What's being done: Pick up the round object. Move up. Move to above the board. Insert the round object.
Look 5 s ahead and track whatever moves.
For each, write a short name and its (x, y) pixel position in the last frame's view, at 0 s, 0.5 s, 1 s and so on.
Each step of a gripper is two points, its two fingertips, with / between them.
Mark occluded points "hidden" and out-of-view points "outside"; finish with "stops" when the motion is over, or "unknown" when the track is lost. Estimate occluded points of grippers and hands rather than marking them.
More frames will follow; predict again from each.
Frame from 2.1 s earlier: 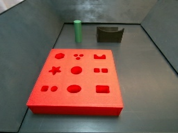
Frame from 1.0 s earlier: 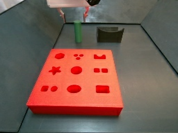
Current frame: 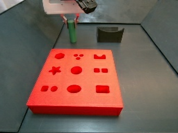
green cylinder peg: (72, 31) (72, 32) (71, 32) (70, 26) (64, 17) (59, 11) (57, 18) (54, 25) (54, 32) (64, 36) (71, 37)
gripper: (76, 28)/(69, 28) (76, 28)/(69, 28) (75, 32)/(67, 32) (76, 24)/(67, 24) (70, 13)/(60, 13) outside (59, 12)/(47, 12) (54, 8)/(40, 8) (64, 31)/(50, 30) (72, 34)/(57, 33) (79, 35)/(64, 33)

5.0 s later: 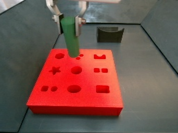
green cylinder peg: (71, 37) (80, 39) (79, 51) (77, 52) (75, 54) (74, 57) (73, 60) (81, 58) (86, 57) stops
red board with shaped holes: (76, 81) (76, 81) (76, 81) (76, 81) (76, 81) (76, 81) (75, 81) (82, 77) (86, 74) (87, 70) (86, 69)
gripper: (79, 35)/(64, 33) (89, 37)/(73, 35) (87, 49)/(73, 46) (86, 52)/(72, 50) (83, 54)/(69, 51) (81, 56)/(67, 53) (81, 60)/(67, 57) (87, 60)/(75, 57) (94, 52)/(83, 50) (95, 55)/(84, 53) (91, 59)/(80, 57)

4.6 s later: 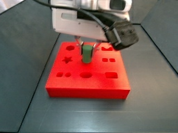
green cylinder peg: (87, 58) (86, 58) (85, 59) (83, 58) (84, 53) (84, 36) (86, 21) (88, 5) hidden hidden hidden
gripper: (94, 56)/(83, 54) (91, 59)/(80, 57) (91, 58)/(81, 56) (90, 57)/(79, 55) (91, 50)/(79, 48) (92, 32)/(80, 30) (96, 9)/(82, 7) outside outside outside outside

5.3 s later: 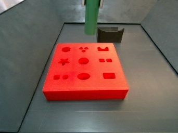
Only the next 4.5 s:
green cylinder peg: (92, 14) (91, 19) (89, 29) (89, 41) (85, 45) (83, 48) (83, 54) (85, 56) stops
gripper: (102, 7)/(86, 6) (100, 14)/(86, 13) (97, 26)/(84, 24) (97, 39)/(85, 37) (93, 43)/(81, 42) (91, 46)/(79, 44) (91, 52)/(79, 50) (91, 55)/(80, 53) (93, 55)/(82, 53) (90, 56)/(79, 54)

